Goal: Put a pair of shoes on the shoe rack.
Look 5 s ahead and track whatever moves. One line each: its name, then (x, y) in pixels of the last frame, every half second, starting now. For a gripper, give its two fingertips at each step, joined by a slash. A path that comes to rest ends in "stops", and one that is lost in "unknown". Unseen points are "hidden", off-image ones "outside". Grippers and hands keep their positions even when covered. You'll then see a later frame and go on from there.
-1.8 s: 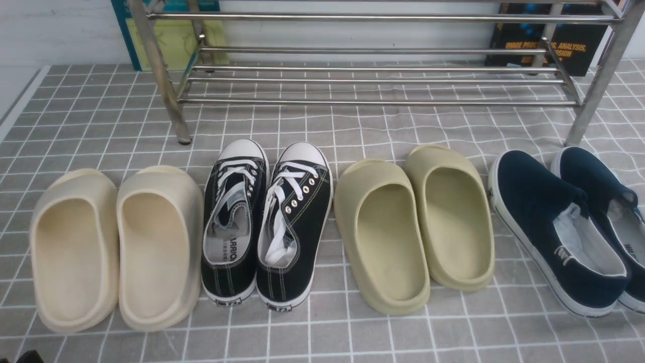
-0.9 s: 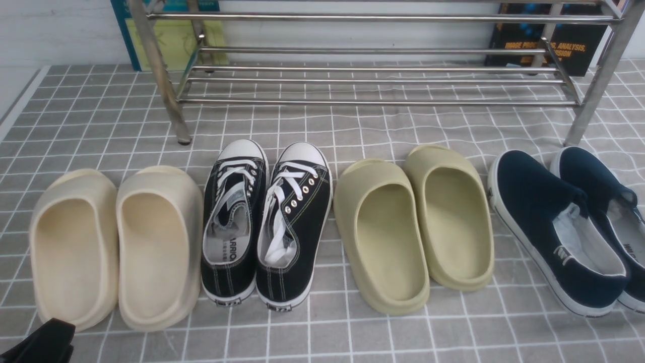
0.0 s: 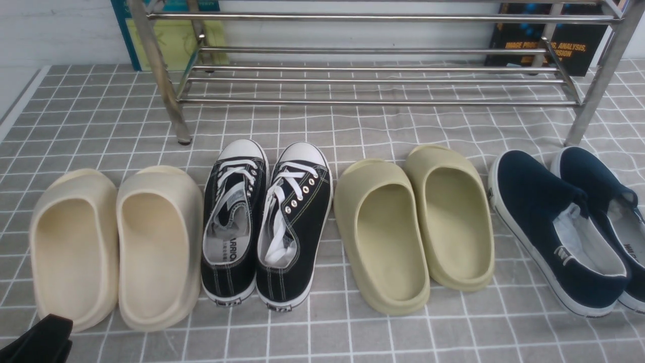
black canvas sneaker: (234, 223) (234, 223) (234, 223) (234, 223) (234, 223) (225, 204) (213, 166) (218, 141) (224, 117) (231, 87) (237, 71)
robot's left gripper: (50, 345)/(50, 326) outside outside (163, 257)/(194, 258) (209, 246)/(232, 245) (200, 231)/(200, 231) (189, 133)/(189, 133) (209, 109)/(209, 109) (205, 102)/(205, 102) (217, 77)/(217, 77) (224, 77)/(224, 77)

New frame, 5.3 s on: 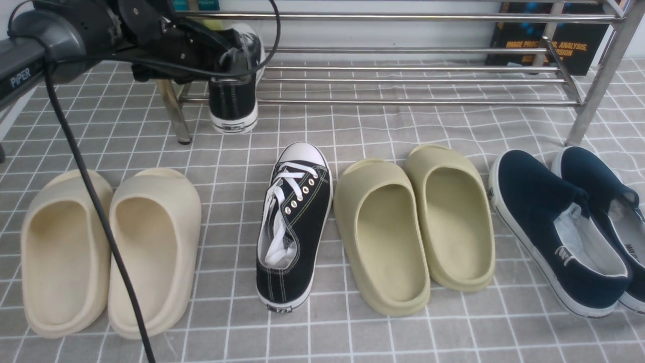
black canvas sneaker: (235, 79) (237, 81) (237, 81) (231, 74) (224, 65) (223, 67) stops
black canvas sneaker: (293, 227) (293, 227) (293, 227) (293, 227) (293, 227) (293, 227) (293, 227) (293, 227) (293, 227) (293, 208) (293, 175)
robot's left gripper: (217, 70)/(225, 67) outside (234, 107)/(234, 107) (242, 129)/(242, 129) (217, 85)/(217, 85) (207, 112)/(207, 112) (186, 64)/(197, 61) (232, 43)/(257, 47) (215, 233)/(240, 237) (250, 245)/(281, 244) (269, 250)/(269, 250)

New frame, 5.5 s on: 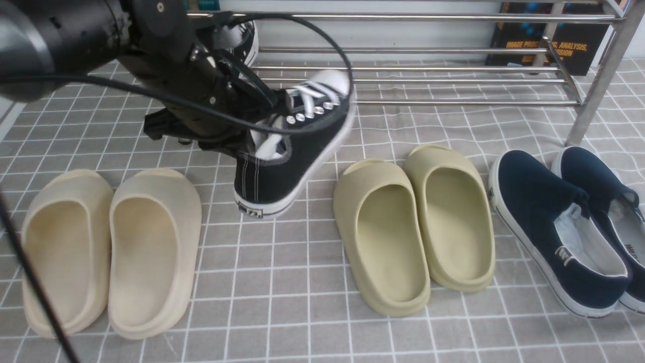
black canvas sneaker: (293, 143) (286, 118) (279, 92) (276, 77) (278, 78) (278, 77) (276, 76) stops
robot's left gripper: (254, 150)/(254, 150) (254, 99)/(254, 99) (262, 77)/(262, 77) (254, 81)/(255, 81) (234, 51)/(252, 46) (264, 117)/(264, 117) (275, 120)/(275, 120) (257, 59)/(257, 59) outside outside outside

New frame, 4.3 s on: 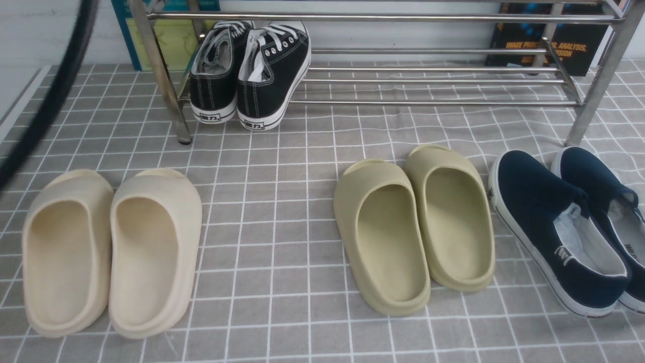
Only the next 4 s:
robot's left gripper: outside outside outside (7, 279)/(7, 279) (3, 346)/(3, 346) outside stops

